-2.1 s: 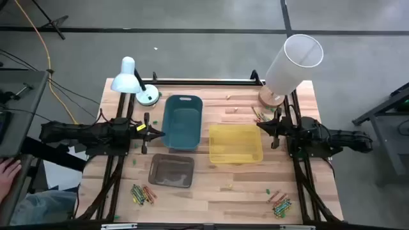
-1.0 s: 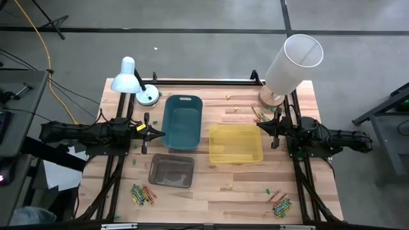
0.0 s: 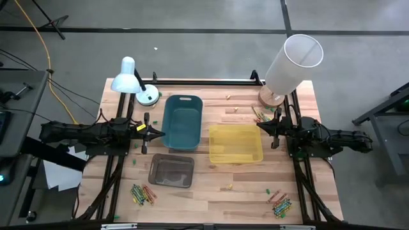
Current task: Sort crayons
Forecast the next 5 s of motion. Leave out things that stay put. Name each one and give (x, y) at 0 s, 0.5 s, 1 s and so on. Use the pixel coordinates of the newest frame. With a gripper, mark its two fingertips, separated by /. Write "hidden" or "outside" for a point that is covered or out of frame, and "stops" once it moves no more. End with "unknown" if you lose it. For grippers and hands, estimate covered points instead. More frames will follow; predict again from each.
robot's right gripper: (256, 124)/(256, 124) (256, 124)/(256, 124) (256, 124)/(256, 124) (256, 124)/(256, 124) (256, 124)/(256, 124) (257, 124)/(257, 124) (260, 111)/(260, 111) (264, 121)/(268, 119) (273, 134)/(277, 132) stops

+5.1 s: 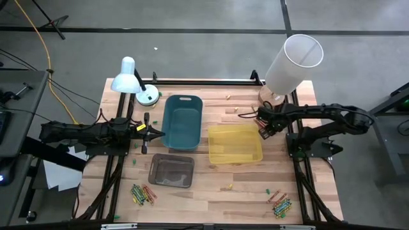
robot's right gripper: (272, 132)/(276, 129) (272, 132)/(277, 129) (274, 132)/(278, 129) (274, 132)/(279, 130) (274, 132)/(277, 131) (275, 131)/(275, 130) (276, 130)/(276, 130) (267, 123)/(267, 123) (268, 125)/(268, 125) (266, 126)/(267, 126) (266, 128)/(271, 127)

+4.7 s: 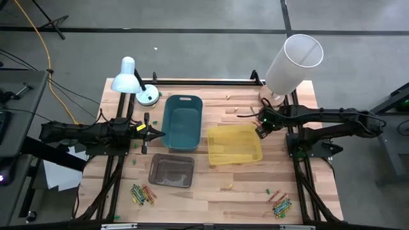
blue crayon: hidden (270, 145) (276, 151) hidden hidden hidden hidden hidden hidden (233, 144) (206, 130)
robot's right gripper: (264, 127)/(267, 125) (269, 130)/(274, 129) (269, 142)/(274, 140) (274, 158)/(278, 155) (277, 164)/(278, 159) (280, 163)/(280, 158) (279, 162)/(279, 160) (272, 162)/(272, 162) (262, 165)/(262, 165) (229, 141)/(229, 141) (199, 123)/(199, 123)

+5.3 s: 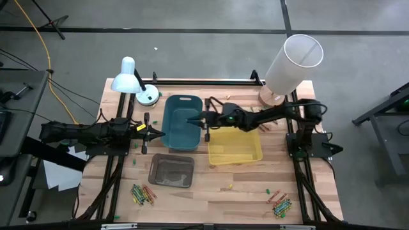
blue crayon: (190, 121) (189, 131) stops
robot's left gripper: (165, 134)/(165, 134) (165, 134)/(165, 134) (165, 134)/(165, 134) (165, 134)/(165, 134) (165, 134)/(165, 134) (164, 130)/(164, 130) (166, 145)/(164, 148) (145, 200)/(144, 203) (137, 202)/(136, 203) (138, 198)/(136, 202) (141, 194)/(137, 199)
robot's right gripper: (186, 122)/(186, 121) (183, 123)/(183, 118) (221, 125)/(222, 120) (242, 127)/(245, 122) (239, 125)/(242, 121) (243, 124)/(246, 120) (242, 124)/(245, 120) (241, 133)/(244, 129) stops

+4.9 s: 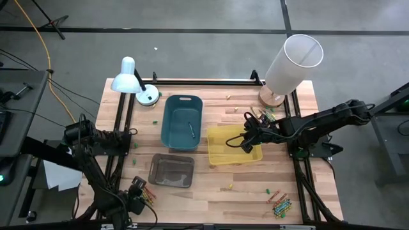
robot's left gripper: (140, 194)/(137, 200) (140, 191)/(138, 196) (142, 187)/(139, 192) (138, 193)/(135, 198) (138, 190)/(135, 195) (139, 189)/(137, 194) (137, 191)/(134, 195) (138, 190)/(135, 194) (139, 190)/(136, 194) (135, 192)/(135, 193) (146, 180)/(146, 180)

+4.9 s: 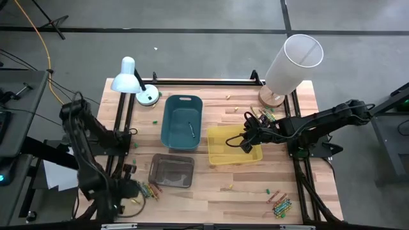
blue crayon: hidden (160, 145) (164, 130) (170, 125) (176, 119) (181, 127) (185, 128) stops
robot's left gripper: (138, 188)/(138, 188) (158, 146)/(158, 146) (166, 129)/(166, 130) (171, 124)/(171, 124) (178, 118)/(178, 118) (184, 121)/(184, 121) (183, 121)/(184, 124) (181, 121)/(182, 127) (160, 121)/(160, 126) (163, 123)/(163, 128) (164, 122)/(164, 127)
robot's right gripper: (240, 134)/(244, 130) (234, 133)/(237, 129) (203, 134)/(203, 128) (198, 124)/(199, 118) (198, 123)/(199, 118) (199, 125)/(200, 120) (199, 125)/(201, 120) (201, 127)/(202, 121) (206, 132)/(207, 126) (212, 128)/(215, 122) (265, 115)/(270, 113)

